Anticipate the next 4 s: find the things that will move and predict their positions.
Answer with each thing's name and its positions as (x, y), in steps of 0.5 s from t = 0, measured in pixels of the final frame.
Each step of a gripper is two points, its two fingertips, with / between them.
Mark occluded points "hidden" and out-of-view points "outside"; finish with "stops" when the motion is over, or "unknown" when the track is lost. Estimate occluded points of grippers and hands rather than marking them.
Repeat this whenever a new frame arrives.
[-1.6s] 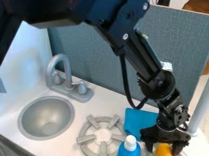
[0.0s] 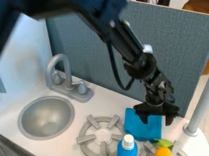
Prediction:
blue cloth: (143, 124) (143, 124) (143, 123) (143, 120) (138, 115) (130, 110) (116, 104) (100, 101) (96, 107)
black robot gripper: (146, 123)/(168, 125) (146, 127)/(166, 129) (145, 127)/(164, 130) (145, 123)/(163, 126) (140, 119)/(158, 119) (133, 112)/(149, 112) (118, 107)/(134, 105) (101, 103)/(116, 101) (97, 110)/(113, 108)

